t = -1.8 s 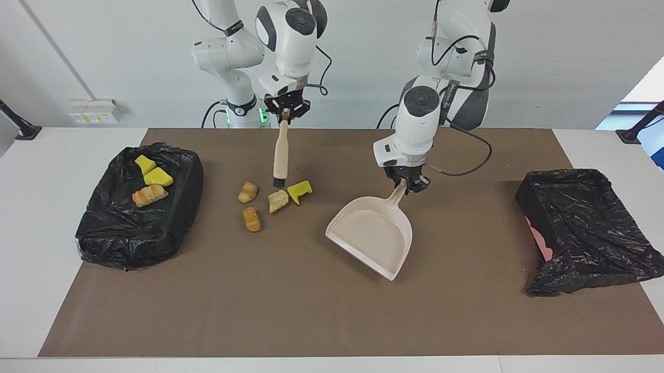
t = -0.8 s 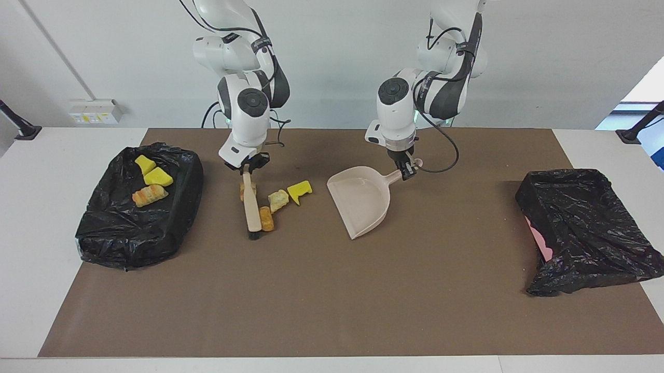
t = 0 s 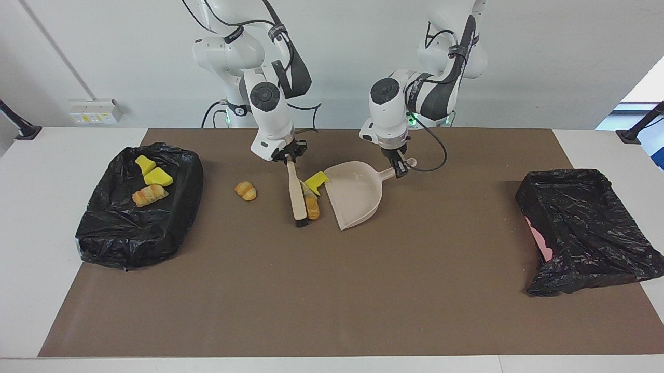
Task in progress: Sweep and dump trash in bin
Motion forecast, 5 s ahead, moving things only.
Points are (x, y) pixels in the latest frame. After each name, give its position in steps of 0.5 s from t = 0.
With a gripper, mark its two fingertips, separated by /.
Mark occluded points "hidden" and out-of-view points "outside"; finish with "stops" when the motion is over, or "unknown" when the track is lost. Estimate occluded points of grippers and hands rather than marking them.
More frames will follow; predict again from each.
wooden-handled brush: (297, 192) (328, 186) (317, 179) (250, 180) (233, 171) (263, 179) (311, 184) (335, 176) (314, 168) (316, 154) (325, 147)
beige dustpan: (358, 193) (357, 193) (357, 193) (357, 193) (357, 193) (357, 193) (357, 193) (357, 193) (359, 195) (395, 189) (475, 187)
yellow-green sponge piece: (316, 182) (345, 172) (349, 172) (349, 172) (349, 172) (349, 172) (349, 172) (352, 170) (354, 172) (386, 165) (454, 165)
pale pastry piece: (307, 192) (335, 188) (336, 189) (336, 189) (336, 189) (336, 189) (338, 188) (357, 185) (359, 187) (395, 180) (468, 178)
golden-brown bread nugget: (312, 207) (339, 207) (348, 210) (348, 210) (348, 210) (348, 210) (348, 211) (355, 215) (357, 217) (394, 211) (485, 211)
small croissant: (246, 191) (246, 191) (246, 191) (246, 191) (248, 191) (276, 196) (325, 200) (349, 200) (349, 203) (382, 198) (466, 199)
robot's left gripper: (395, 170)/(399, 177) (395, 171)/(399, 178) (395, 172)/(398, 178) (394, 172)/(398, 179) (394, 172)/(398, 179) (394, 172)/(398, 179) (394, 172)/(398, 179) (394, 172)/(398, 179) (397, 174)/(400, 181) (432, 172)/(436, 180) (515, 156)/(523, 163)
robot's right gripper: (286, 163)/(293, 161) (321, 156)/(328, 153) (309, 146)/(317, 145) (247, 147)/(255, 147) (232, 140)/(239, 141) (257, 151)/(264, 150) (307, 157)/(314, 155) (331, 149)/(338, 147) (310, 143)/(317, 142) (315, 124)/(322, 124) (332, 120)/(339, 120)

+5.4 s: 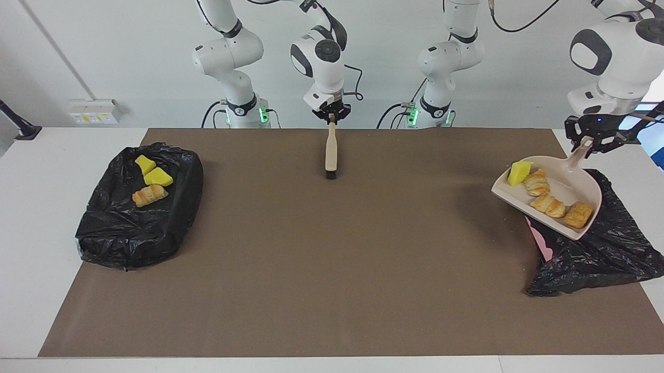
beige dustpan: (552, 192) (604, 195) (628, 195) (630, 189) (625, 180) (574, 188) (515, 214) (448, 231) (404, 234) (382, 240) (366, 253)
yellow-green sponge piece: (520, 172) (571, 171) (585, 174) (549, 187) (547, 189) hidden hidden (547, 190) stops
pale pastry piece: (537, 183) (590, 183) (604, 185) (570, 202) (567, 204) hidden (568, 204) stops
golden-brown bread nugget: (578, 214) (622, 217) (634, 221) (595, 228) (593, 236) stops
small croissant: (549, 205) (593, 205) (606, 209) (563, 216) (556, 217) (555, 218) hidden (555, 218) stops
robot's left gripper: (577, 151)/(589, 156) (646, 156)/(659, 162) outside outside outside (633, 151)/(642, 160) (544, 170)/(554, 176) (454, 183)/(464, 186) (403, 188)/(413, 189) (374, 193)/(384, 194) (358, 208)/(368, 208)
robot's right gripper: (330, 123)/(336, 123) (329, 124)/(337, 124) (318, 133)/(343, 133) (296, 150)/(324, 153) (261, 152)/(291, 156) (204, 143)/(238, 148) (155, 126)/(191, 131) (144, 132)/(179, 137) (143, 123)/(178, 128) (142, 120)/(177, 125) (140, 120)/(177, 123)

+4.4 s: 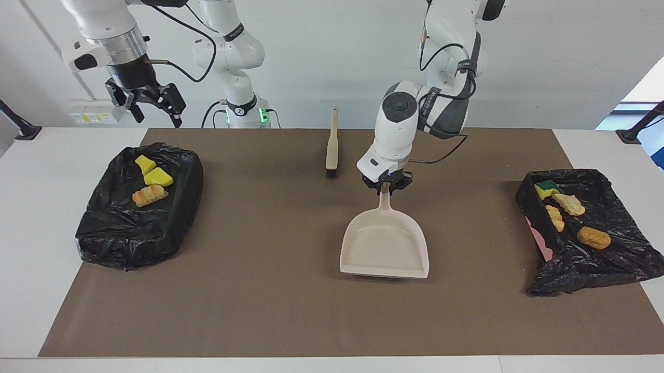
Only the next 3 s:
beige dustpan: (385, 238) (368, 251) (350, 251) (342, 251) stops
robot's left gripper: (378, 193)/(388, 194) (361, 205)/(371, 205) (338, 208)/(347, 209) (333, 210)/(358, 210) (376, 206)/(407, 206) (452, 190)/(488, 193) (502, 147)/(540, 150)

